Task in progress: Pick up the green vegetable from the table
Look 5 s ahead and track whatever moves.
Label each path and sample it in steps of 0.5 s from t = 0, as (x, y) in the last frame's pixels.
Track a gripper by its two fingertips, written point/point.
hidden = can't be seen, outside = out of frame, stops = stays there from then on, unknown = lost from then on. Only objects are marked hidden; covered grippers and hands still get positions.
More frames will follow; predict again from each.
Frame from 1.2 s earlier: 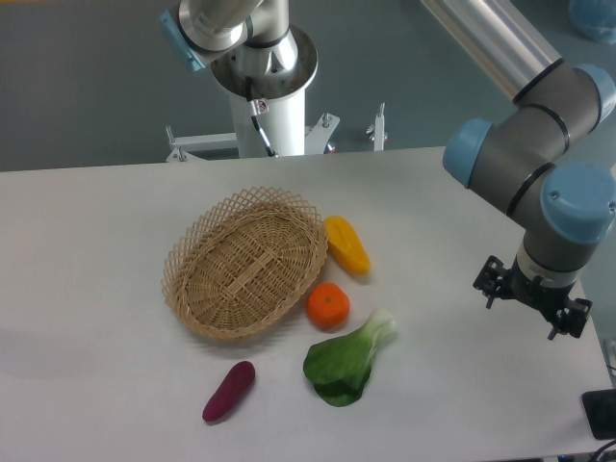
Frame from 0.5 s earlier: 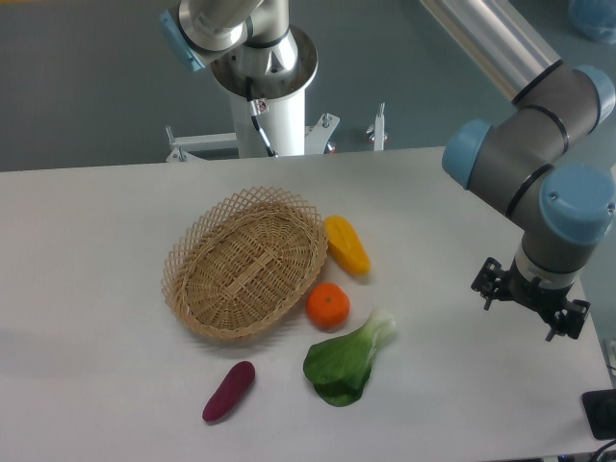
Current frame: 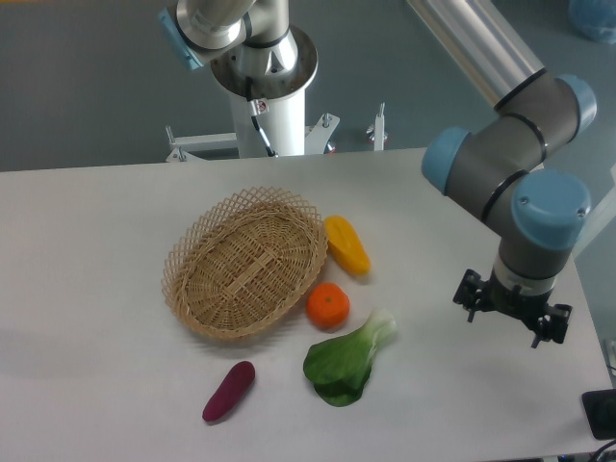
green bok choy: (347, 361) (347, 361) (347, 361) (347, 361) (347, 361) (347, 361) (351, 362) (365, 367) (379, 371) (409, 371) (443, 365)
gripper: (534, 339)/(476, 317) (488, 346)/(433, 321) (423, 355)/(376, 325) (393, 342)/(350, 311) (393, 343)/(350, 312) (393, 348)/(352, 318) (395, 346)/(362, 323) (389, 339)/(372, 328) (411, 341)/(394, 332) (448, 345)/(435, 338) (503, 333)/(488, 325)

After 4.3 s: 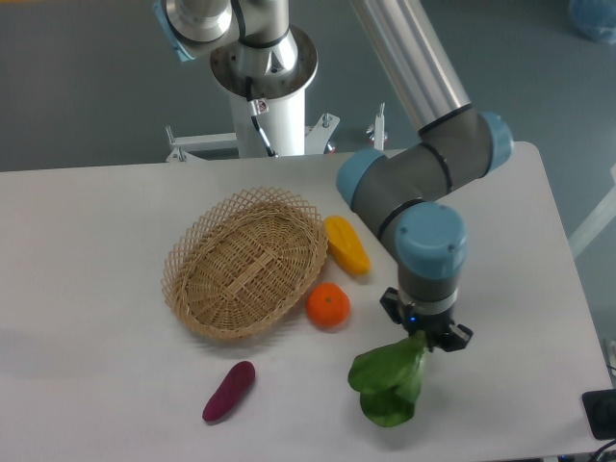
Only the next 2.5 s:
green bok choy: (394, 373) (428, 367) (462, 361) (483, 358) (488, 358) (492, 358)
gripper: (431, 347)/(414, 337) (476, 347)/(462, 339) (508, 332)/(493, 324) (529, 333)/(514, 324) stops

